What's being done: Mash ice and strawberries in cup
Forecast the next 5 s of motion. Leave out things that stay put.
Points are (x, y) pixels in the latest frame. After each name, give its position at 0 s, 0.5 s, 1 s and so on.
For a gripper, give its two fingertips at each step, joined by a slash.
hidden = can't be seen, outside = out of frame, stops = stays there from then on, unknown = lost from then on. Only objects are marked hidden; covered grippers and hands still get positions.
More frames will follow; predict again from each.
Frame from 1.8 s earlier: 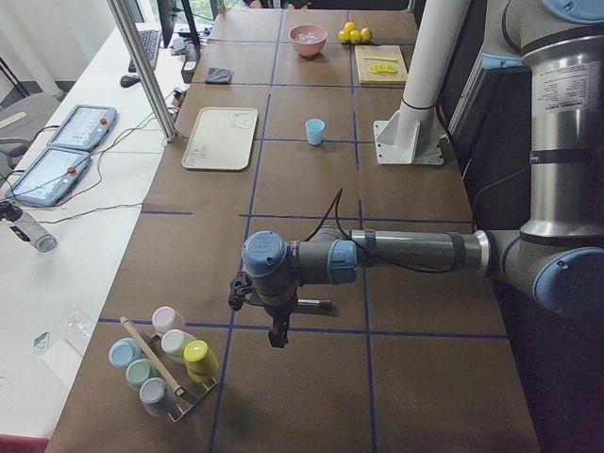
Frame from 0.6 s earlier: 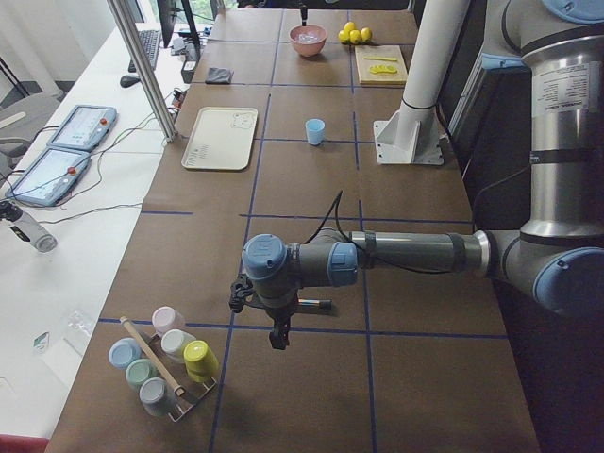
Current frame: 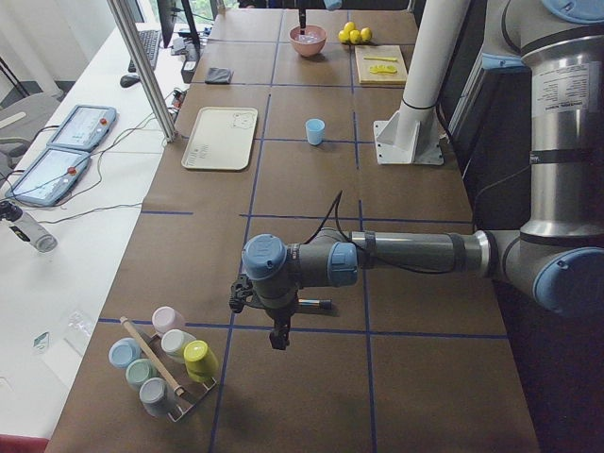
clear ice cube: (302, 39) (302, 39) (301, 38) (300, 36) (297, 35) (288, 35) (284, 41) (287, 57) (295, 79) (304, 101) (311, 118)
robot's right gripper: (305, 40)/(304, 31) (304, 45)/(303, 36) (304, 45)/(303, 38) (303, 44)/(303, 41) (300, 39)/(299, 36) (289, 35)/(287, 32) (285, 44)/(284, 41) (287, 60)/(286, 57) (297, 83)/(296, 79) (311, 109)/(310, 104) (311, 122)/(311, 118)

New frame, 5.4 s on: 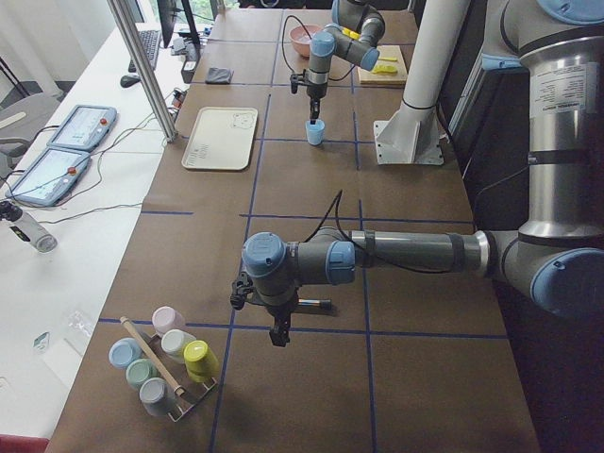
robot's right gripper: (314, 126)/(314, 122) (316, 129)/(315, 118) (309, 120)/(308, 107) (304, 87)/(300, 75) (304, 52)/(297, 43) (313, 40)/(305, 32) (315, 44)/(307, 37) (315, 46)/(307, 40) stops

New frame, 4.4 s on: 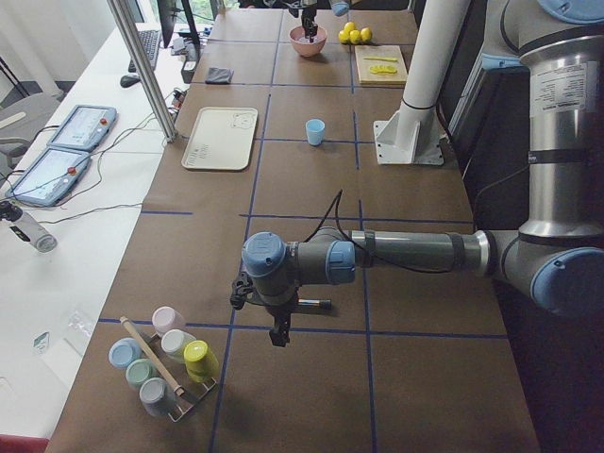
clear ice cube: (310, 41) (305, 34) (300, 28) (296, 36) (293, 60) (304, 93) (313, 113) hidden hidden hidden hidden
robot's right gripper: (314, 48)/(309, 43) (312, 46)/(310, 44) (307, 35)/(305, 34) (295, 37)/(294, 35) (296, 68)/(296, 66) (307, 98)/(308, 95) (316, 119)/(317, 116) (318, 123)/(319, 119) (317, 126)/(320, 114) (309, 114)/(312, 102) (300, 83)/(299, 71)

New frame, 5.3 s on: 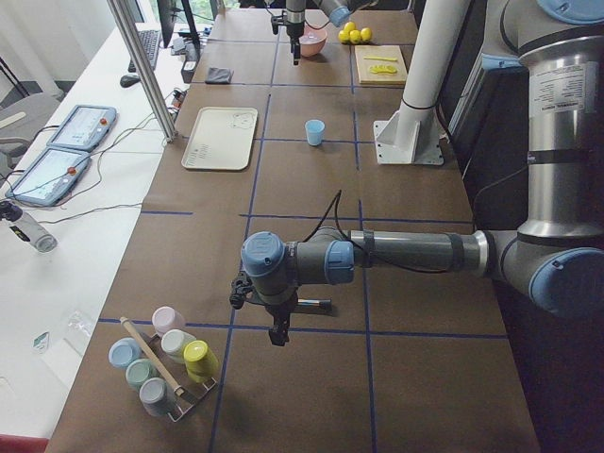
clear ice cube: (311, 37) (311, 37) (311, 37) (311, 37) (311, 37) (311, 37) (311, 37) (309, 34) (304, 30) (296, 38) (299, 61)
robot's right gripper: (298, 65)/(295, 54) (305, 42)/(300, 33) (311, 38)/(304, 30) (315, 42)/(307, 34) (317, 42)/(309, 34) (317, 42)/(309, 35) (316, 43)/(310, 37) (314, 42)/(312, 40) (307, 36)/(305, 34) (297, 42)/(296, 39) (299, 69)/(298, 66)

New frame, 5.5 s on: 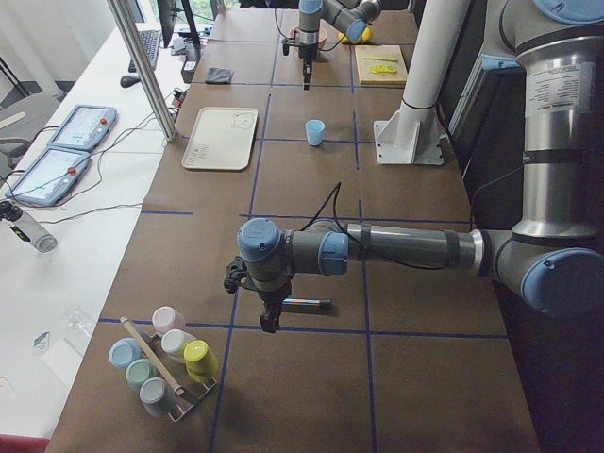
clear ice cube: (306, 89) (313, 112) hidden hidden hidden hidden hidden hidden hidden hidden hidden
robot's left gripper: (277, 328)/(287, 296) (276, 328)/(287, 297) (276, 328)/(287, 297) (276, 328)/(287, 297) (274, 327)/(285, 296) (272, 325)/(284, 294) (269, 322)/(281, 291) (257, 316)/(272, 286) (254, 313)/(270, 284) (249, 309)/(266, 280) (246, 294)/(261, 266)
robot's right gripper: (308, 92)/(308, 89) (315, 118)/(315, 114) (317, 127)/(318, 123) (320, 131)/(320, 123) (316, 129)/(317, 116) (300, 116)/(302, 104) (281, 89)/(282, 78) (277, 58)/(274, 48) (293, 29)/(287, 21) (308, 13)/(304, 5) (311, 12)/(308, 4)

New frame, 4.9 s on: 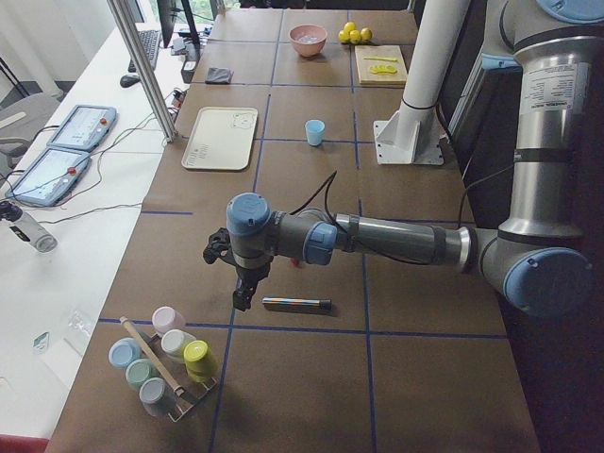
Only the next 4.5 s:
red strawberry: (295, 260) (295, 260) (295, 260) (295, 260) (295, 260) (295, 259) (291, 237) (286, 214) (285, 188) (293, 155)
robot's left gripper: (246, 302)/(262, 274) (257, 273)/(268, 247) (272, 264)/(278, 239) (286, 266)/(290, 243) (293, 269)/(297, 246) (295, 269)/(298, 250) (296, 263)/(298, 255) (292, 240)/(294, 232) (284, 192)/(285, 185) (299, 153)/(299, 146)

